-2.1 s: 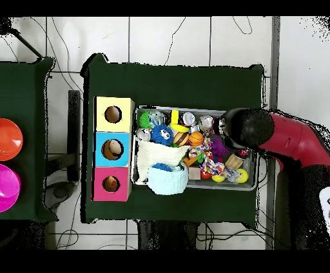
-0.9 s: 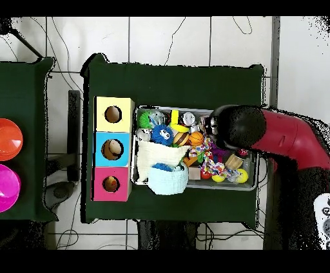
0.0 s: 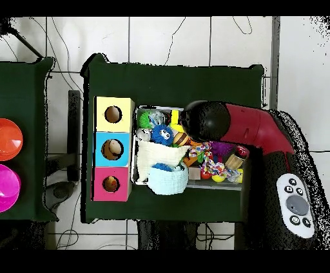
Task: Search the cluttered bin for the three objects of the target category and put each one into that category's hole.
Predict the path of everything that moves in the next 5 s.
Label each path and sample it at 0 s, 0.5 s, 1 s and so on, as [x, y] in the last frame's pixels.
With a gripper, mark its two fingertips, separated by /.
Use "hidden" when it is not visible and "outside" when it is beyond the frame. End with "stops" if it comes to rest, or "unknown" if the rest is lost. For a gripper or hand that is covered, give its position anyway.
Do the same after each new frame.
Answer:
gripper: [193, 116]/[204, 114] [189, 115]/[201, 113] [189, 115]/[200, 112] [187, 117]/[199, 114] [186, 113]/[197, 111] [185, 111]/[196, 109] [180, 110]/[190, 108] [175, 112]/[186, 110] [175, 115]/[185, 113] [173, 115]/[183, 113] [172, 117]/[183, 115]

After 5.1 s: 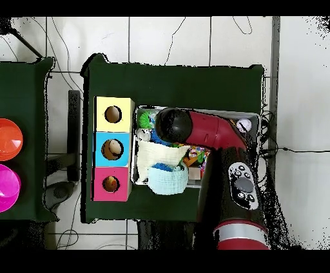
blue spiky ball with eyes: [163, 134] [163, 134] hidden hidden hidden hidden hidden hidden hidden hidden [212, 137]
gripper: [172, 116]/[183, 114] [173, 121]/[183, 119] [167, 125]/[177, 123] [163, 129]/[173, 127] [164, 134]/[174, 132] [164, 136]/[173, 134] [169, 135]/[169, 135] [173, 135]/[173, 135] [184, 137]/[184, 137] [196, 139]/[196, 139] [208, 139]/[208, 139]

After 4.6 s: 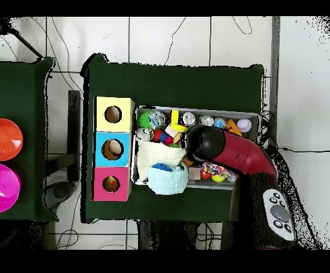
gripper: [200, 139]/[200, 139] [212, 139]/[212, 139] [218, 138]/[220, 138] [214, 134]/[225, 135] [214, 134]/[225, 135] [212, 134]/[223, 134] [206, 134]/[217, 134] [193, 133]/[204, 133] [181, 132]/[192, 131] [178, 131]/[189, 129] [179, 129]/[190, 128]

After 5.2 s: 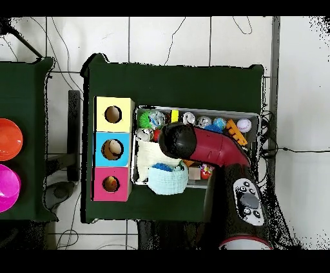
gripper: [176, 129]/[187, 128] [164, 128]/[175, 127] [162, 121]/[173, 120] [163, 116]/[173, 115] [163, 115]/[173, 114] [157, 115]/[167, 114] [159, 118]/[164, 118] [171, 120]/[171, 120] [167, 121]/[177, 121] stops

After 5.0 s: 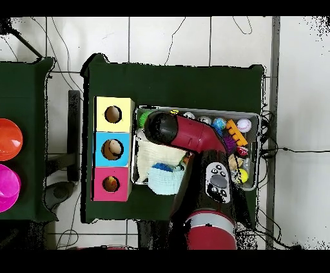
gripper: [165, 120]/[175, 120] [161, 120]/[171, 120] [160, 121]/[170, 121] [160, 122]/[170, 121] [155, 124]/[165, 124] [151, 125]/[160, 124] [151, 122]/[160, 121] [152, 123]/[159, 122] [162, 125]/[162, 125] [167, 122]/[167, 122] [167, 122]/[167, 122]

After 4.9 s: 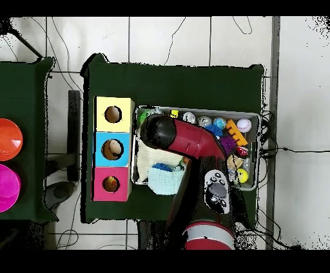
gripper: [167, 122]/[167, 122] [161, 122]/[172, 123] [161, 120]/[172, 120] [158, 117]/[168, 118] [153, 117]/[163, 117] [152, 116]/[163, 116] [154, 113]/[164, 113] [155, 111]/[164, 111] [159, 108]/[159, 108] [159, 106]/[159, 106] [155, 100]/[165, 100]

